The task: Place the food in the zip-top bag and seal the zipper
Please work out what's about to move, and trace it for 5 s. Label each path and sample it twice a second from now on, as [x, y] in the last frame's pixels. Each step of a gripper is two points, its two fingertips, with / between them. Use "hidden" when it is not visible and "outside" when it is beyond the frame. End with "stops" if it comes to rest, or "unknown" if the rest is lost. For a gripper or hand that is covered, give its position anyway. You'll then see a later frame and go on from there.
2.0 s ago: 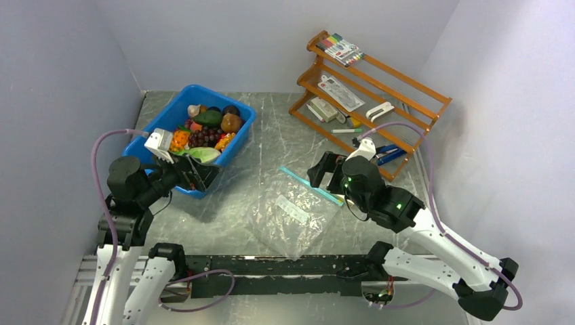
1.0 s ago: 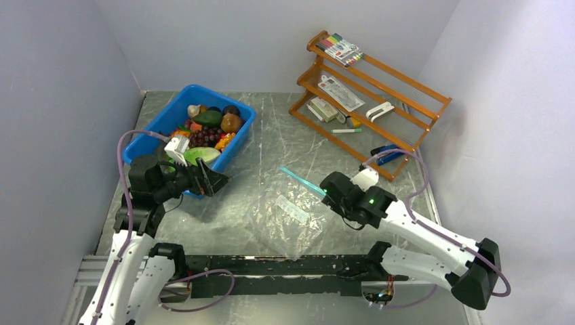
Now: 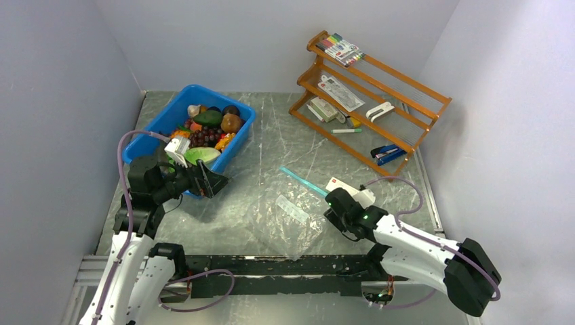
clear zip-top bag with blue zipper: [294, 212] [285, 209] [281, 203] [278, 204] [275, 211] [274, 213] [267, 198] [262, 187] [261, 183] [259, 179] [260, 178]
robot's left gripper: [214, 172]/[231, 178] [215, 173]/[231, 179] [223, 167]/[234, 180] [234, 150]/[239, 176] [262, 167]/[259, 191] [268, 185]/[267, 190] [264, 167]/[264, 170] [257, 143]/[258, 143] [250, 136]/[251, 136] stops
robot's right gripper: [327, 212]/[332, 218] [322, 206]/[323, 207] [309, 184]/[310, 184] [286, 181]/[287, 180] [277, 199]/[277, 198] [276, 204]/[276, 202] [279, 169]/[289, 161] [289, 158]/[303, 160] [271, 161]/[290, 163] [247, 177]/[267, 175] [245, 175]/[264, 173]

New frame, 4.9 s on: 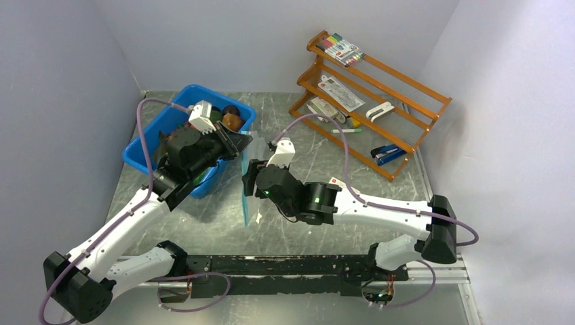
clear zip-top bag with blue zipper: [259, 178] [262, 177] [262, 177] [265, 179] [265, 177] [264, 172] [272, 172] [289, 171] [296, 172] [279, 176] [279, 160]
robot's left gripper: [249, 137]/[251, 137] [249, 137]/[250, 136] [249, 138]/[250, 138] [248, 138]/[250, 138] [239, 139]/[253, 137] [250, 156]/[263, 163] [254, 158]/[255, 159] [243, 156]/[245, 156] [258, 157]/[269, 169] [268, 161]/[275, 168] [253, 151]/[254, 152]
robot's right gripper: [244, 177]/[263, 175] [251, 172]/[265, 171] [250, 172]/[263, 172] [250, 177]/[258, 176] [266, 171]/[268, 171] [268, 168]/[270, 168] [273, 166]/[274, 166] [302, 160]/[304, 160] [294, 166]/[296, 166] [280, 170]/[281, 170] [300, 163]/[301, 163]

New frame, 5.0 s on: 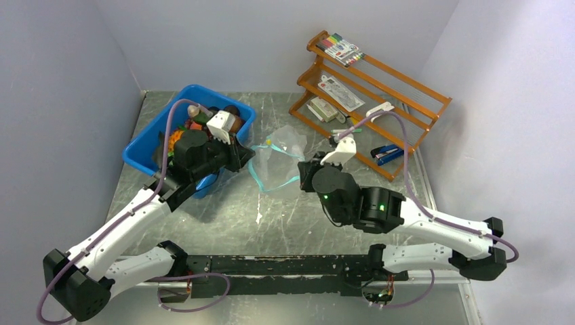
clear zip-top bag with blue zipper: [279, 160] [279, 177] [288, 180] [287, 180] [285, 180] [287, 180] [283, 180] [281, 181] [281, 182] [275, 185] [268, 185]
dark green avocado: [208, 118] [208, 118] [208, 118] [208, 118] [208, 118] [208, 118] [209, 118] [209, 117] [207, 116] [222, 133] [240, 162]
robot's left gripper: [253, 151]/[254, 151] [251, 160]/[261, 164] [227, 147]/[247, 150] [202, 135]/[219, 122] [194, 119]/[201, 99] [198, 120]/[203, 103] [201, 126]/[205, 111] [202, 120]/[204, 113] [195, 116]/[199, 108] [212, 128]/[217, 123] [231, 154]/[235, 154]
robot's right gripper: [299, 162]/[301, 162] [290, 176]/[291, 175] [292, 174]/[293, 174] [290, 173]/[291, 173] [288, 174]/[289, 173] [288, 173]/[290, 173] [285, 175]/[287, 175] [284, 175]/[285, 175] [282, 176]/[283, 176] [274, 181]/[275, 181] [266, 182]/[267, 182]

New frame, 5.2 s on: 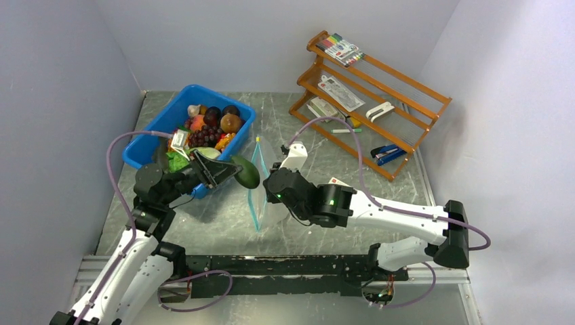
clear zip-top bag with blue zipper: [265, 184] [261, 182] [257, 180] [253, 180] [256, 183] [266, 182] [277, 181] [282, 181] stops
dark green avocado: [244, 171] [245, 177] [245, 180] [244, 185] hidden [271, 203] [275, 203] [280, 202] [285, 205] stops
robot's left gripper: [238, 165]/[240, 165] [241, 171]/[244, 173] [240, 174]/[245, 175] [238, 177]/[244, 179] [239, 177]/[249, 186] [231, 163]/[242, 172] [207, 153]/[226, 151] [188, 154]/[206, 141] [187, 169]/[196, 142] [190, 175]/[190, 147] [191, 182]/[190, 155]
robot's right gripper: [265, 181]/[266, 181] [263, 180]/[264, 180] [259, 179]/[260, 179] [253, 178]/[255, 178] [260, 181]/[261, 180] [268, 178]/[269, 178] [281, 177]/[282, 177] [287, 176]/[288, 176] stops

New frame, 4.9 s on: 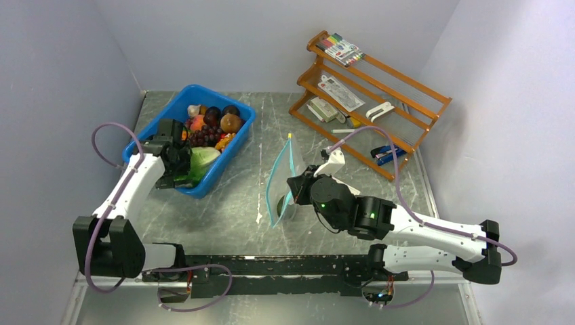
clear zip-top bag with blue zipper: [284, 183] [284, 183] [283, 184] [283, 184] [282, 185] [280, 185] [280, 184] [280, 184] [277, 184] [269, 183] [259, 181]
dark green avocado: [285, 206] [286, 206] [284, 206] [284, 208] [283, 209] [284, 210] [282, 210] [278, 209] [280, 210] [277, 210] [270, 210]
green and white lettuce head: [192, 165] [193, 164] [192, 161] [190, 155] [188, 148] [190, 156] [191, 162] [192, 160] [188, 148] [191, 131] [210, 135]
robot's left gripper: [190, 181]/[189, 154] [192, 178]/[192, 158] [186, 171]/[185, 157] [175, 167]/[175, 155] [173, 150]/[177, 140] [178, 159]/[190, 142] [181, 173]/[192, 148] [187, 168]/[192, 153] [176, 150]/[181, 141] [181, 132]/[186, 129] [202, 134]/[207, 137]
robot's right gripper: [289, 178]/[290, 178] [289, 179]/[290, 179] [288, 179]/[290, 179] [285, 180]/[286, 180] [283, 181]/[284, 181] [281, 181]/[282, 181] [282, 180]/[283, 180] [283, 180]/[284, 180] [280, 181]/[281, 181] [269, 179]/[270, 179] [257, 176]/[258, 176]

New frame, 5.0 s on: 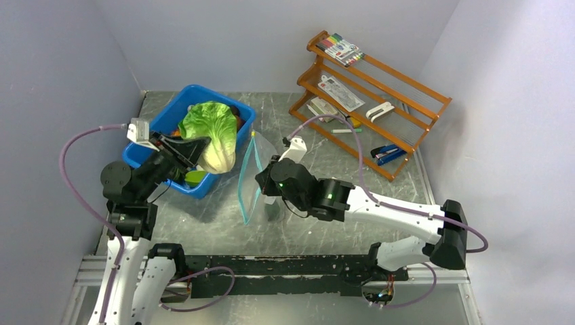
clear zip-top bag with blue zipper: [260, 181] [251, 180] [242, 180] [234, 179] [237, 179] [238, 182] [230, 182] [238, 182] [251, 183] [285, 182] [293, 173]
dark green avocado: [270, 210] [260, 209] [250, 208] [233, 211] [242, 210] [246, 210] [234, 210] [245, 211] [264, 211] [305, 212] [305, 201]
green and white lettuce head: [210, 135] [213, 141] [217, 148] [218, 152] [219, 151] [219, 148] [218, 150] [220, 156] [227, 164] [244, 194] [230, 205]
robot's left gripper: [202, 134]/[207, 136] [209, 145]/[213, 149] [208, 146]/[211, 152] [211, 150]/[214, 156] [209, 150]/[213, 154] [208, 150]/[212, 154] [212, 153]/[217, 159] [211, 159]/[219, 170] [205, 152]/[216, 170] [197, 159]/[209, 173] [208, 169]/[220, 169]
robot's right gripper: [257, 176]/[258, 176] [244, 169]/[245, 170] [238, 168]/[239, 169] [235, 170]/[236, 171] [236, 167]/[237, 168] [239, 164]/[239, 164] [231, 161]/[231, 162] [238, 166]/[238, 166] [247, 167]/[247, 167] [262, 169]/[262, 169] [272, 164]/[272, 164]

